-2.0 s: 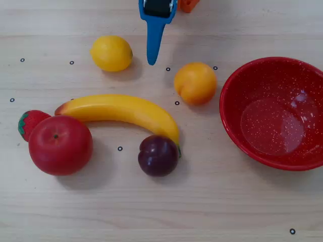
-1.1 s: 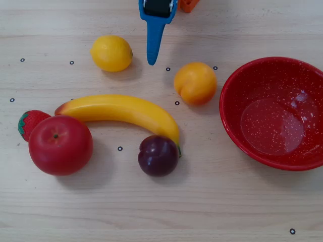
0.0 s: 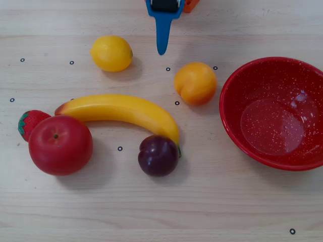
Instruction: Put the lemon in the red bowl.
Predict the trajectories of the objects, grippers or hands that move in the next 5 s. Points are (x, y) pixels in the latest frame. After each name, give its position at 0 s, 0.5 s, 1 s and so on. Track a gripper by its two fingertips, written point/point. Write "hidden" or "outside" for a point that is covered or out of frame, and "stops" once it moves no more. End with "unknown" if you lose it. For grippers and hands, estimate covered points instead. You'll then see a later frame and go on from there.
blue robot gripper: (161, 54)/(161, 52) (155, 35)/(156, 33) (133, 45)/(134, 40) (112, 62)/(116, 45) (113, 57)/(114, 30) (111, 71)/(110, 33) (112, 74)/(108, 33) (113, 80)/(108, 36) (115, 88)/(109, 40) (113, 89)/(108, 41) (111, 90)/(108, 41)

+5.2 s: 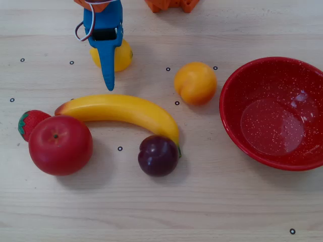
yellow lemon: (112, 53) (112, 53) (112, 53) (110, 53) (119, 41) (128, 29) (185, 35) (263, 56) (292, 92) (295, 135) (295, 134)
blue robot gripper: (111, 90)/(108, 41) (113, 87)/(108, 41) (114, 84)/(108, 42) (110, 78)/(105, 43) (116, 68)/(116, 35) (123, 59)/(128, 26) (188, 63)/(181, 31) (281, 80)/(251, 50) (320, 105)/(272, 83) (321, 120)/(270, 104) (270, 98)/(236, 87)

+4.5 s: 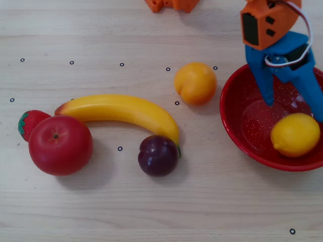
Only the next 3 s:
blue robot gripper: (321, 120)/(270, 104) (270, 98)/(236, 87) (218, 76)/(201, 69) (166, 54)/(167, 51) (167, 59)/(167, 56) (167, 63)/(168, 60) (168, 66)/(168, 63)

